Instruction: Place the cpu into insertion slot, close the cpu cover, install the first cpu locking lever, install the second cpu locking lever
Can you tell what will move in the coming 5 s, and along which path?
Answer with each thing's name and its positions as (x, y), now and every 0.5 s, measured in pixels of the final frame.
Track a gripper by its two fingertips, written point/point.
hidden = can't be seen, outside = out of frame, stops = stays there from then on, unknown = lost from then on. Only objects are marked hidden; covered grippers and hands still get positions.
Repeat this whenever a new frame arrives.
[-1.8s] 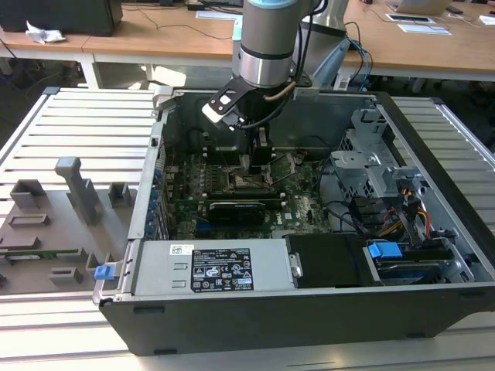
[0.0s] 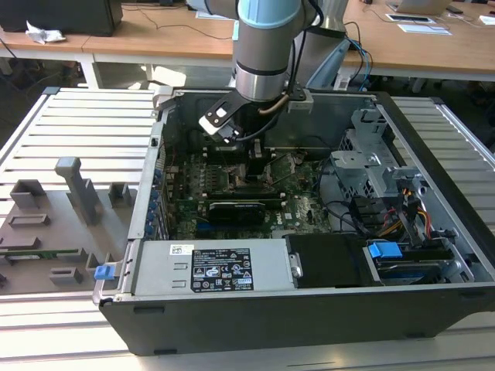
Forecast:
gripper: (251, 182)/(249, 167) (251, 183)/(249, 167) (250, 184)/(248, 169) (250, 186)/(248, 170) (249, 186)/(247, 171) (249, 187)/(247, 171) (249, 187)/(247, 170) (249, 180)/(247, 167) (245, 175)/(245, 174) (245, 176)/(245, 176) (245, 179)/(245, 178)

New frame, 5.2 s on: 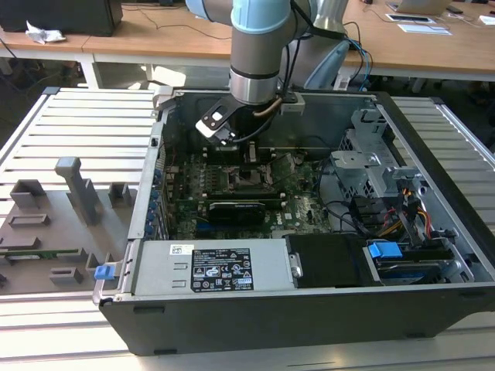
gripper: (246, 179)/(246, 178) (256, 177)/(256, 177) (257, 169)/(257, 169) (258, 163)/(258, 163) (256, 162)/(256, 162) (254, 156)/(254, 156) (255, 144)/(255, 144) (255, 143)/(255, 143) (255, 143)/(255, 143) (265, 143)/(265, 143) (286, 143)/(285, 143)

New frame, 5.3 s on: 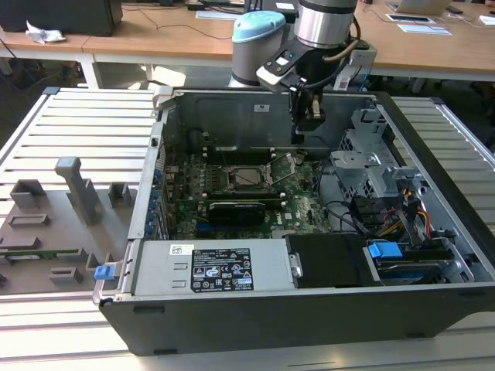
gripper: (294, 143)/(294, 143) (312, 143)/(312, 143) (315, 146)/(315, 146) (313, 152)/(313, 152) (312, 156)/(312, 156) (312, 159)/(311, 159) (311, 164)/(311, 163) (310, 167)/(310, 167) (306, 165)/(306, 165) (298, 166)/(298, 166) (290, 166)/(290, 166)

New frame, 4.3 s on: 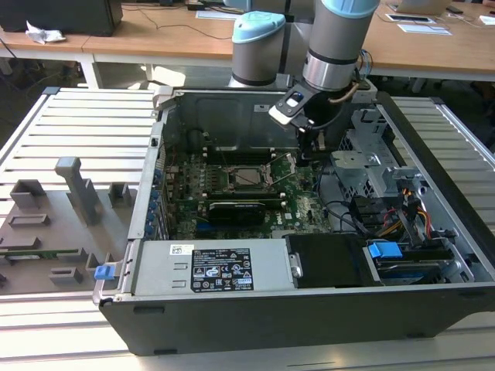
metal CPU cover frame: (281, 169) (278, 167) (275, 165) (274, 165) (273, 165) (273, 165) (272, 165) (272, 165) (271, 165) (268, 165) (263, 167)
gripper: (302, 166)/(302, 165) (291, 166)/(291, 166) (287, 166)/(287, 166) (287, 165)/(287, 165) (288, 161)/(288, 161) (288, 160)/(288, 159) (287, 160)/(287, 159) (286, 160)/(286, 159) (286, 160)/(286, 159) (280, 160)/(280, 159) (275, 160)/(275, 159)

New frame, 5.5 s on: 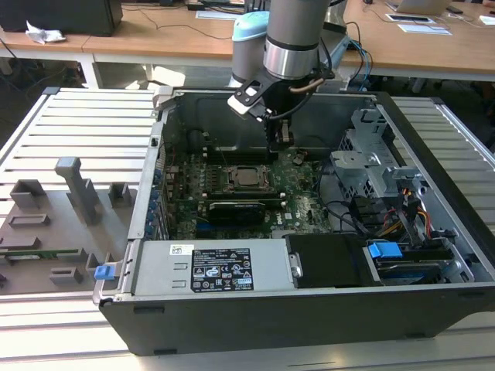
gripper: (272, 160)/(272, 159) (267, 160)/(267, 160) (262, 160)/(262, 160) (257, 160)/(257, 160) (253, 160)/(253, 160) (249, 160)/(249, 160) (244, 160)/(244, 160) (243, 161)/(243, 160) (243, 162)/(243, 162) (242, 166)/(242, 165) (242, 170)/(242, 170)

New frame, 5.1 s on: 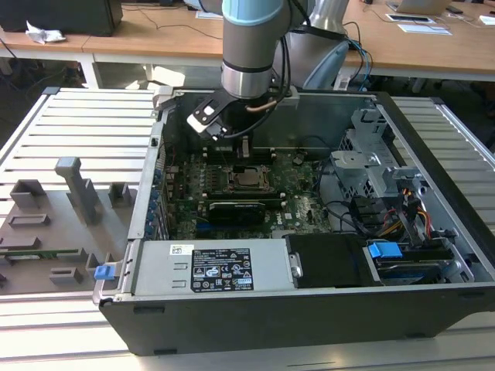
gripper: (241, 171)/(241, 171) (233, 176)/(233, 175) (233, 177)/(233, 177) (240, 176)/(240, 176) (242, 172)/(242, 172) (246, 177)/(246, 177) (254, 179)/(254, 179) (255, 173)/(255, 173) (257, 163)/(256, 163) (258, 155)/(258, 154) (258, 154)/(258, 154)

